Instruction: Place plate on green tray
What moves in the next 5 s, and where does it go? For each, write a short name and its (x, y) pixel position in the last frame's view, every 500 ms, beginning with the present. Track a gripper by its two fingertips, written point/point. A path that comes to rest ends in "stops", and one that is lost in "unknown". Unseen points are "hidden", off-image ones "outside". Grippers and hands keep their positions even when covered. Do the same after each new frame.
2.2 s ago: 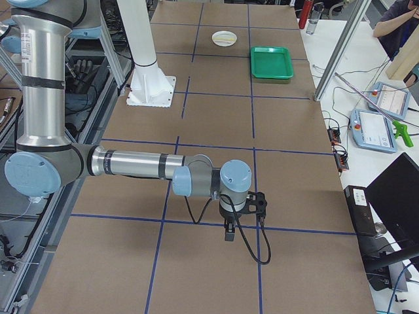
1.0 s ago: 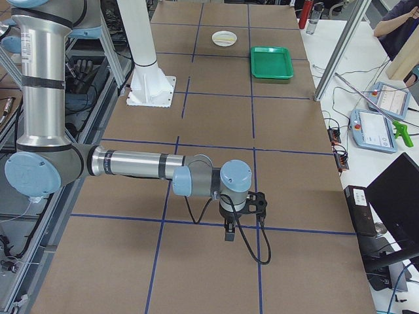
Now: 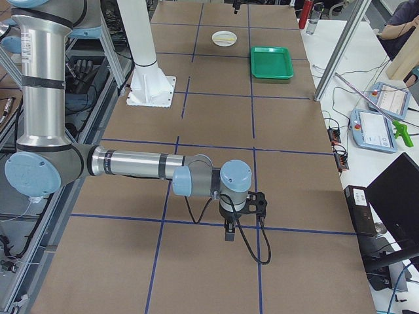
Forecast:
white plate with yellow utensil: (225, 39) (225, 39) (225, 39) (225, 39) (224, 39) (224, 39) (223, 39) (229, 35) (234, 30) (251, 35) (264, 41)
right gripper: (236, 14)/(234, 9) (233, 23)/(233, 18) (231, 31)/(231, 28) (228, 34)/(228, 30) (224, 34)/(225, 31) (224, 34)/(224, 32) (223, 34)/(223, 32) (228, 29)/(228, 27) (232, 24)/(233, 22) (248, 29)/(248, 27) (261, 34)/(260, 33)

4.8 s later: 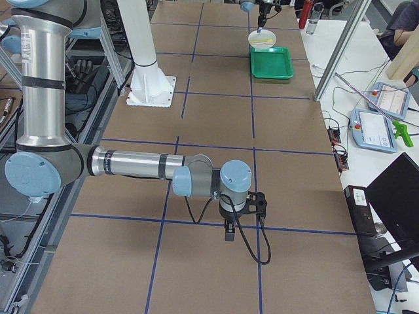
white plate with yellow utensil: (262, 39) (267, 45) (272, 50) (275, 55) (275, 59) (275, 62) stops
right gripper: (259, 33)/(259, 31) (263, 38)/(262, 36) (267, 44)/(266, 42) (269, 49)/(268, 47) (269, 52)/(267, 50) (269, 54)/(265, 51) (268, 49)/(263, 46) (265, 36)/(260, 33) (262, 24)/(258, 20) (255, 15)/(251, 11) (241, 11)/(238, 7)

